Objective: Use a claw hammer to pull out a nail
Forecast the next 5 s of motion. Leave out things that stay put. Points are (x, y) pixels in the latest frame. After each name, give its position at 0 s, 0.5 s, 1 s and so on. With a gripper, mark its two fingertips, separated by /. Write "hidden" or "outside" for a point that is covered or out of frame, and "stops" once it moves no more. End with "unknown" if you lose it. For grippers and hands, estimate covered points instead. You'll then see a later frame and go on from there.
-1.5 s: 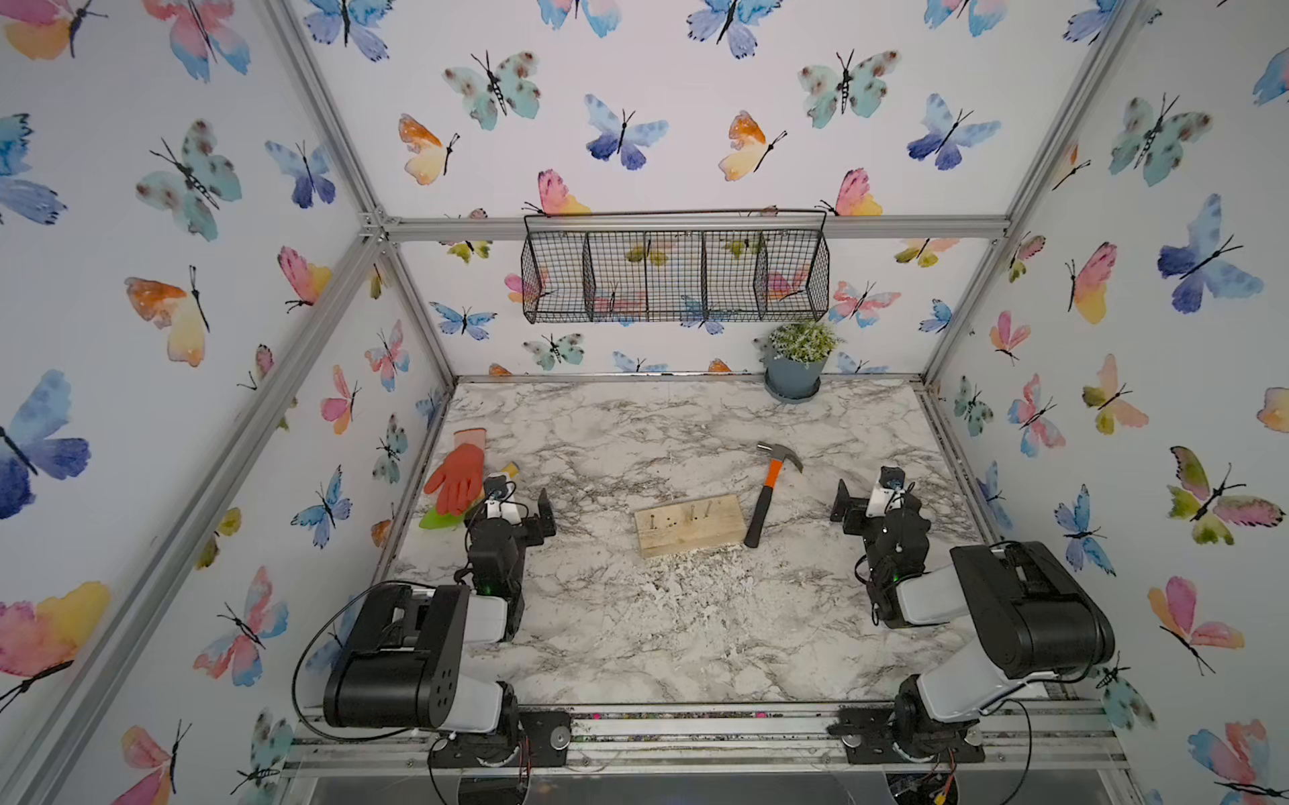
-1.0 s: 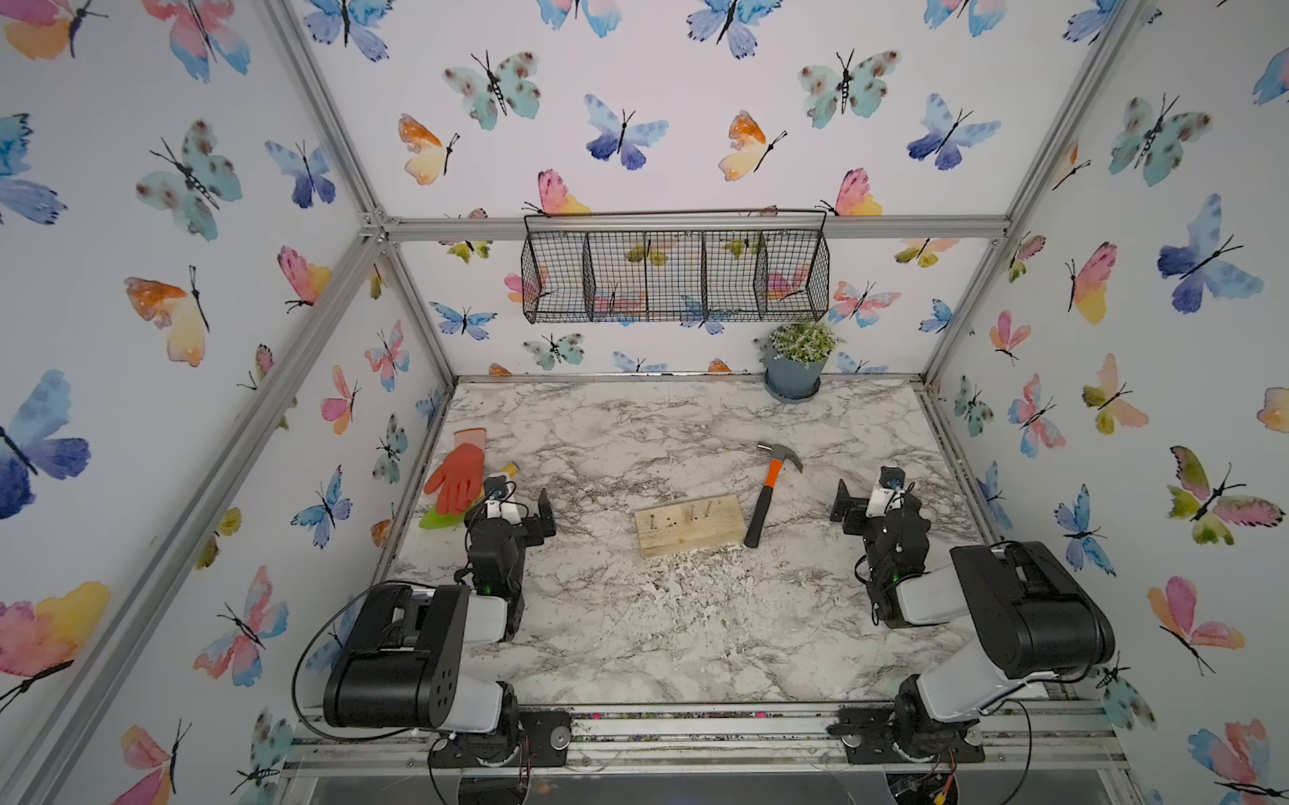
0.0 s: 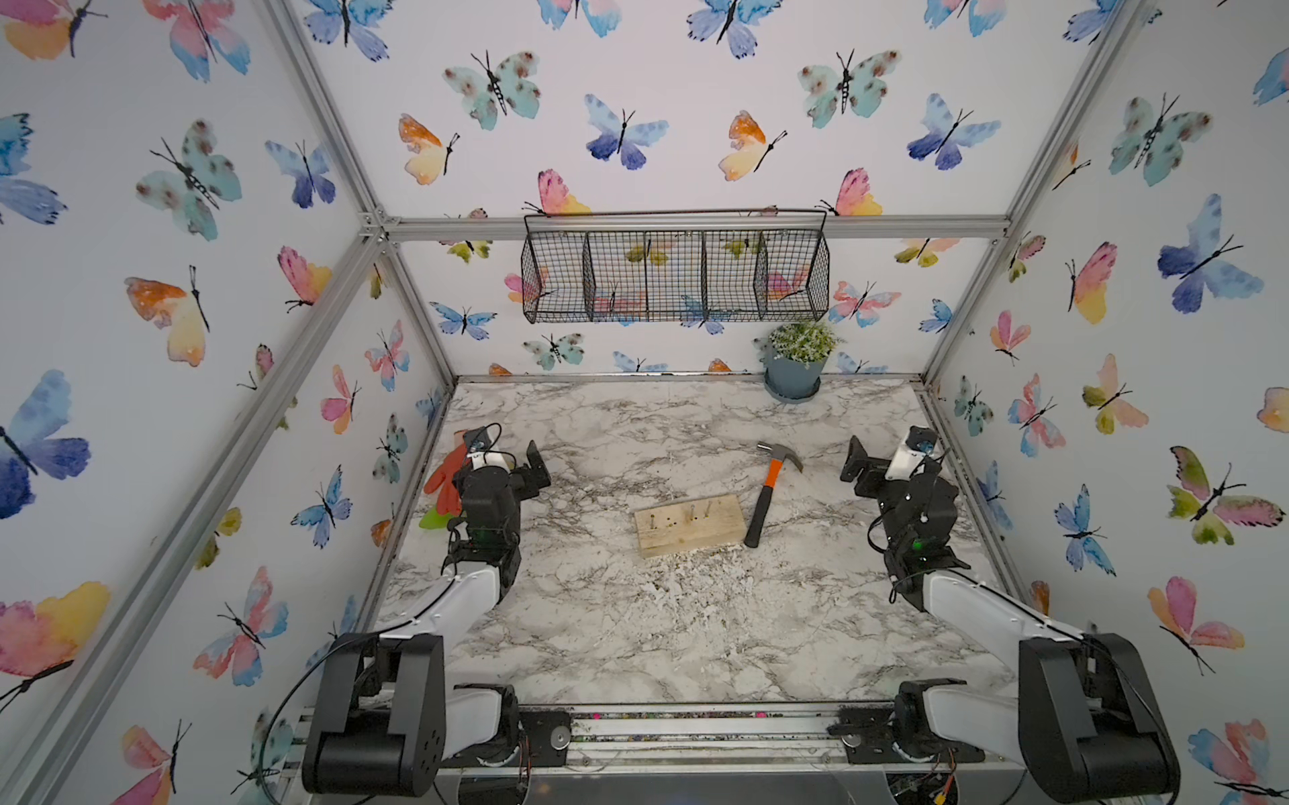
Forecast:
claw hammer with orange and black handle: (769, 491) (769, 491) (769, 491) (769, 491) (769, 491) (773, 496) (781, 500) (784, 511) (783, 517) (782, 516) (785, 503)
robot's left gripper: (476, 461)/(529, 445) (527, 443)/(562, 422) (612, 465)/(647, 455) (622, 475)/(657, 465) (623, 481)/(659, 470) (623, 487)/(658, 475) (624, 487)/(659, 474) (625, 489)/(660, 476) stops
robot's right gripper: (859, 437)/(910, 446) (842, 416)/(871, 429) (776, 433)/(799, 440) (762, 467)/(782, 471) (758, 481)/(777, 485) (765, 483)/(774, 485) (779, 489)/(789, 490) (779, 501)/(789, 502) (773, 505)/(790, 507) (779, 516)/(790, 517) (780, 502)/(789, 502)

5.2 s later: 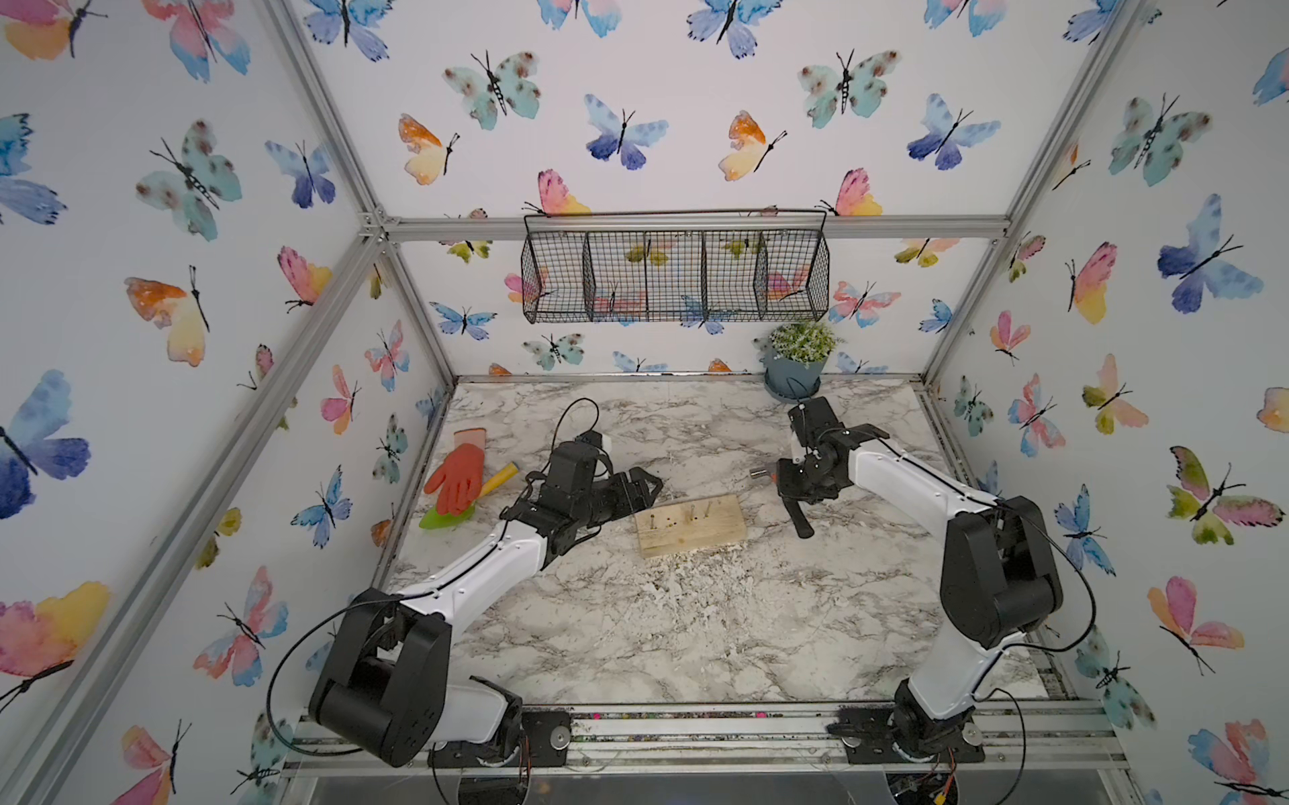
claw hammer with orange and black handle: (787, 495) (783, 501) (778, 507) (778, 509) (783, 503) (784, 498) (762, 506) (738, 524) (729, 527) (725, 529) (711, 514)
robot's left gripper: (627, 498)/(660, 484) (627, 499)/(661, 486) (627, 502)/(661, 489) (626, 505)/(660, 491) (626, 505)/(659, 491) (637, 473)/(671, 462) (671, 455)/(703, 450) (700, 454)/(727, 451) (704, 459)/(722, 457) (710, 461)/(717, 460) (691, 469)/(698, 468)
robot's right gripper: (782, 489)/(792, 490) (779, 505)/(794, 507) (760, 479)/(781, 480) (763, 472)/(773, 473) (774, 464)/(785, 465) (778, 449)/(789, 449) (752, 453)/(761, 452) (715, 473)/(724, 470) (707, 474)/(716, 471) (706, 476)/(715, 472) (706, 470)/(724, 463)

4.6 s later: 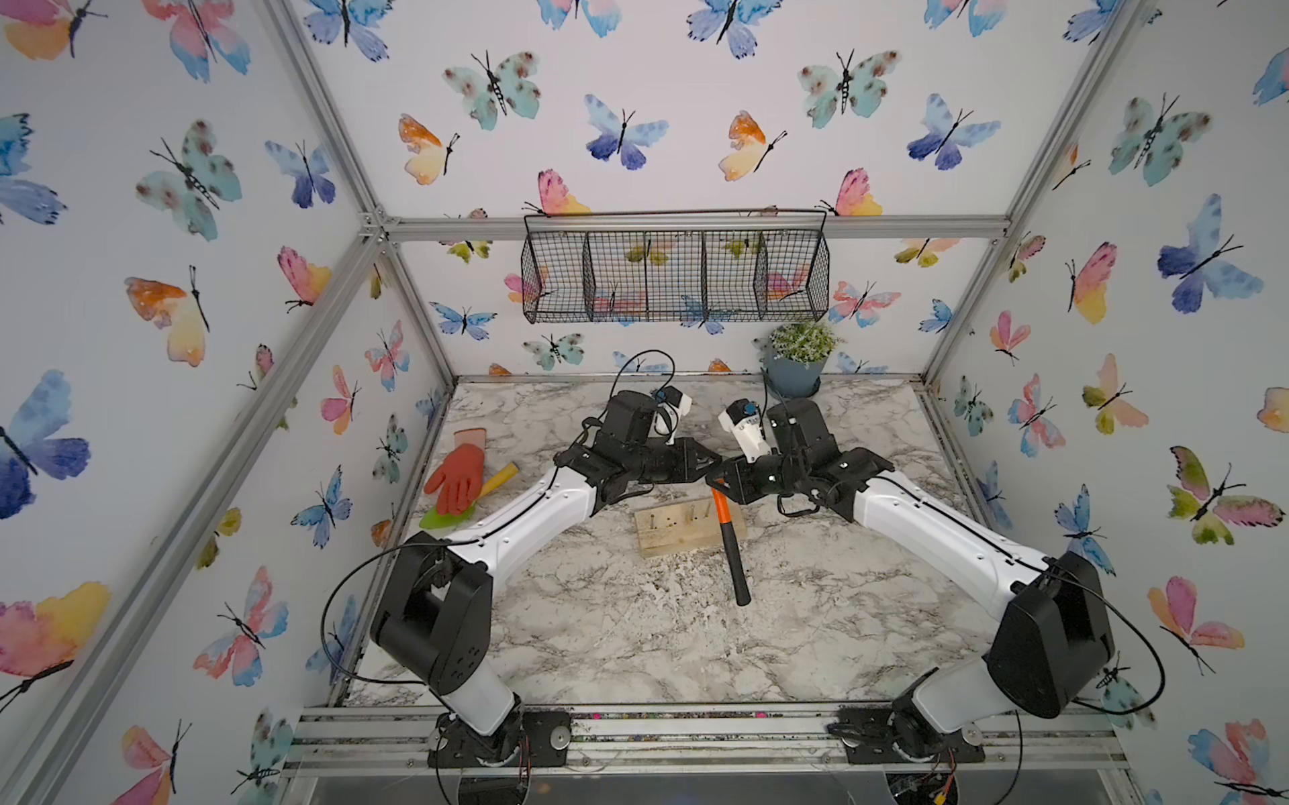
claw hammer with orange and black handle: (725, 529) (708, 511) (690, 492) (673, 473) (675, 476) (678, 480) (679, 483) (683, 485) (687, 495) (696, 502) (705, 509)
robot's left gripper: (711, 461)/(717, 461) (680, 472)/(687, 470) (637, 432)/(641, 428) (623, 426)/(623, 423) (625, 423)/(623, 420) (628, 427)/(626, 424) (630, 430)/(629, 427) (634, 432)/(633, 429) (629, 434)/(628, 423) (641, 453)/(648, 445) (661, 471)/(662, 470)
robot's right gripper: (706, 476)/(715, 473) (709, 470)/(728, 463) (721, 467)/(739, 462) (722, 467)/(732, 462) (718, 475)/(723, 470) (683, 500)/(685, 495) (677, 496)/(680, 493) (671, 493)/(673, 492) (683, 501)/(686, 499) (694, 503)/(697, 501) (694, 515)/(697, 513)

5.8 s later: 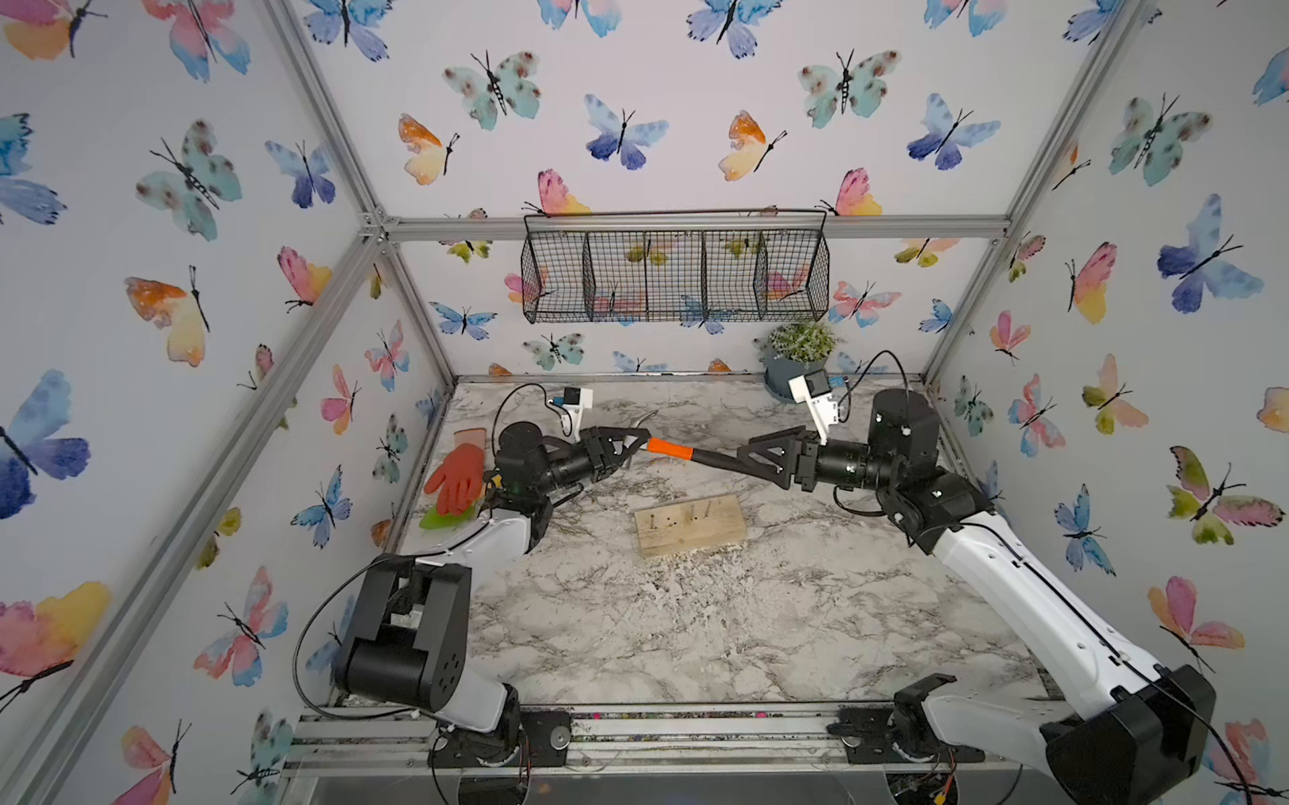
claw hammer with orange and black handle: (705, 457) (720, 438) (730, 429) (734, 429) (737, 429) (737, 437) (734, 439) (730, 442) (727, 447) (725, 445) (723, 435)
robot's left gripper: (645, 437)/(646, 434) (652, 412)/(651, 409) (663, 419)/(661, 417) (678, 433)/(677, 430) (675, 432)/(674, 429) (680, 435)/(673, 427) (654, 448)/(648, 436) (657, 446)/(656, 437) stops
robot's right gripper: (741, 453)/(751, 445) (722, 471)/(728, 464) (727, 439)/(730, 430) (723, 423)/(726, 420) (719, 420)/(722, 419) (717, 427)/(720, 426) (722, 427)/(728, 426) (714, 437)/(723, 434) (708, 440)/(716, 437) (701, 438)/(717, 431) (713, 455)/(726, 450)

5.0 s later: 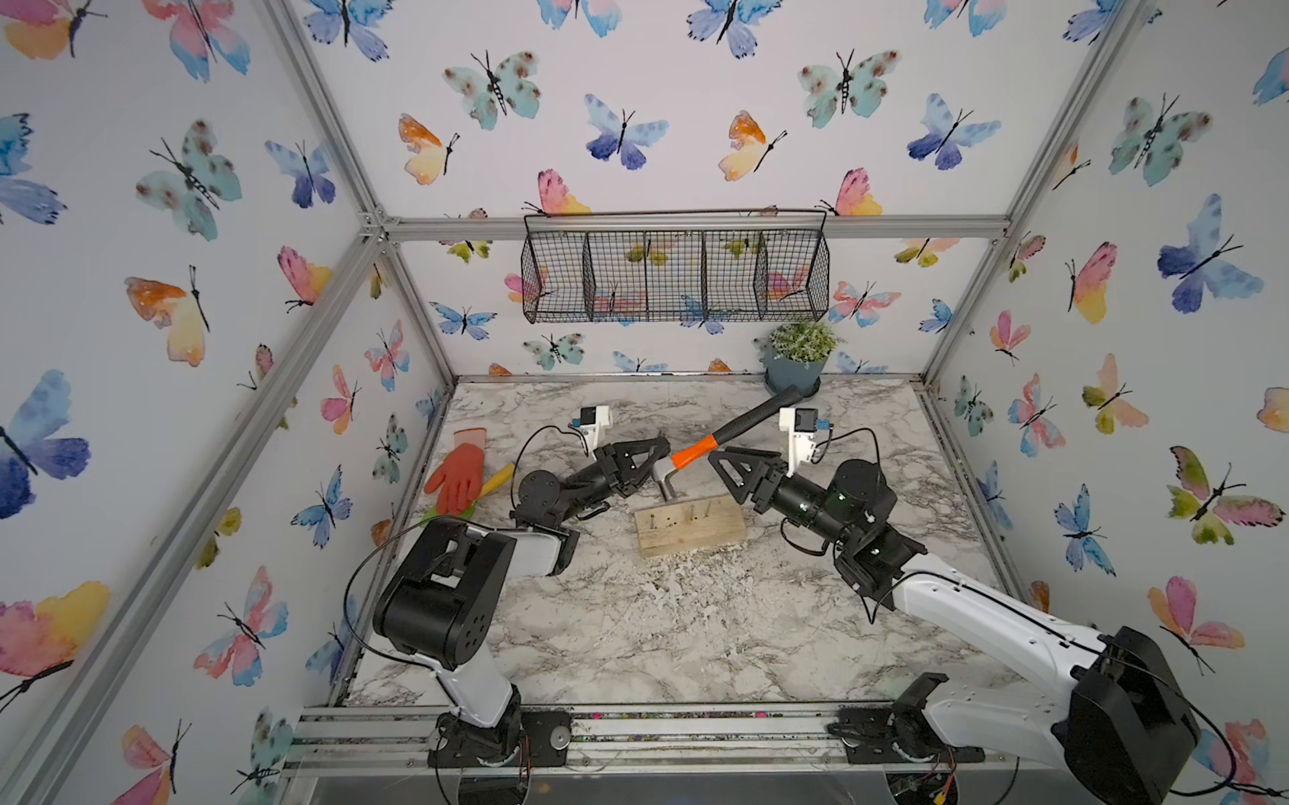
claw hammer with orange and black handle: (723, 435) (723, 439) (723, 440) (725, 442) (727, 449) (743, 459) (743, 473) (735, 485) (725, 487) stops
robot's left gripper: (666, 444)/(664, 441) (669, 446)/(668, 442) (670, 448)/(669, 444) (676, 451)/(675, 447) (670, 455)/(666, 445) (635, 463)/(636, 451) (622, 491)/(645, 477) (632, 513)/(659, 500) (643, 514)/(670, 503) stops
robot's right gripper: (713, 455)/(727, 450) (699, 451)/(707, 448) (700, 448)/(703, 448) (704, 442)/(707, 443) (706, 448)/(710, 449) (723, 459)/(731, 458) (727, 471)/(736, 469) (722, 490)/(731, 487) stops

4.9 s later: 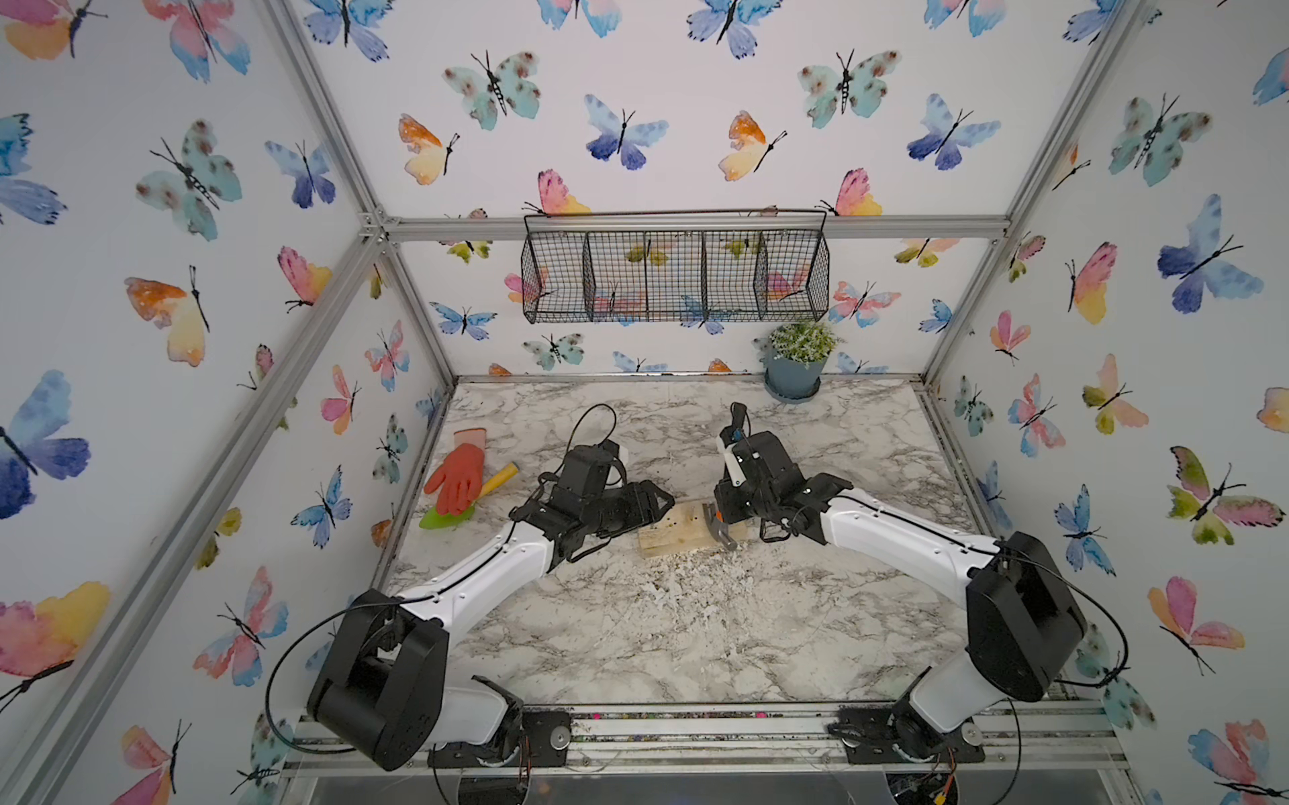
robot's left gripper: (646, 512)/(673, 501) (655, 520)/(679, 510) (667, 530)/(685, 524) (670, 528)/(690, 522) (666, 532)/(680, 528) stops

